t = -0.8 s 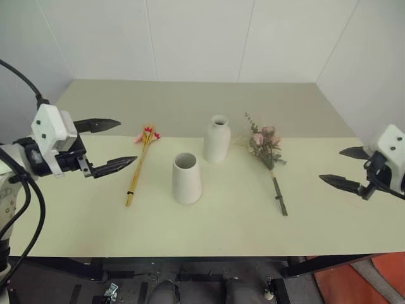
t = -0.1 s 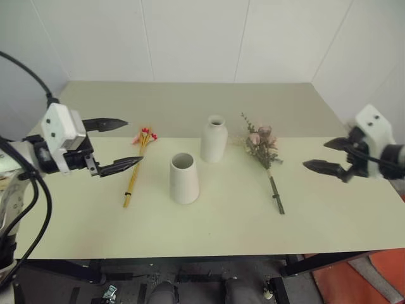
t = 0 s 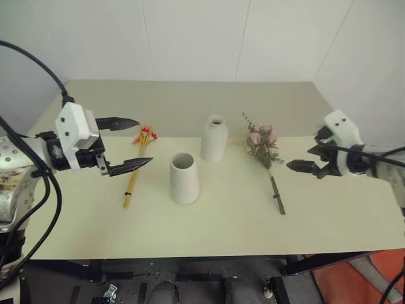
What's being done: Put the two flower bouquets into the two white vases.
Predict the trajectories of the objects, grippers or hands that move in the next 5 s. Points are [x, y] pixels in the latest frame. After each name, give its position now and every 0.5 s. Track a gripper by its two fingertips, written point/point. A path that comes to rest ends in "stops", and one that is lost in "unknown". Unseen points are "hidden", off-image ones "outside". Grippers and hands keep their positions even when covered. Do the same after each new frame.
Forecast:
pink rose bouquet: [264, 155] [263, 155] [261, 156] [280, 65] [275, 22] [251, 21] [233, 28] [219, 39] [228, 75] [232, 78] [235, 78]
left gripper: [140, 123]/[153, 158] [150, 129]/[160, 166] [151, 133]/[160, 169] [148, 132]/[158, 168] [134, 131]/[149, 164] [127, 131]/[143, 163] [125, 131]/[141, 164] [125, 132]/[141, 164] [122, 131]/[139, 162] [86, 135]/[116, 150] [119, 155]/[133, 161]
right gripper: [307, 151]/[286, 165] [272, 171]/[264, 174] [267, 170]/[264, 170] [282, 95]/[279, 96] [266, 48]/[263, 49] [239, 48]/[236, 48] [224, 60]/[221, 60] [215, 77]/[212, 77] [236, 90]/[211, 92] [249, 109]/[227, 126] [253, 125]/[236, 147]

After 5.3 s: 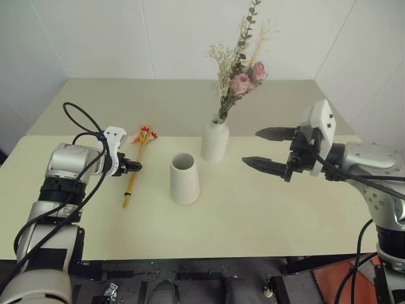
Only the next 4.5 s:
yellow bouquet with red flowers: [137, 160] [142, 157] [124, 58] [133, 39] [170, 59] [191, 87] [200, 118] stops
left gripper: [137, 166]/[142, 167] [139, 163]/[140, 163] [127, 73]/[129, 73] [139, 44]/[142, 44] [175, 78]/[178, 79] [189, 103]/[193, 109] [162, 120]/[171, 134] [120, 121]/[134, 139] [105, 102]/[121, 124] [97, 89]/[115, 113]
right gripper: [255, 134]/[242, 159] [260, 132]/[246, 156] [267, 136]/[252, 160] [276, 148]/[262, 172] [283, 150]/[267, 174] [288, 151]/[274, 177] [290, 153]/[277, 181] [301, 152]/[287, 180] [320, 152]/[304, 179] [329, 153]/[311, 178]

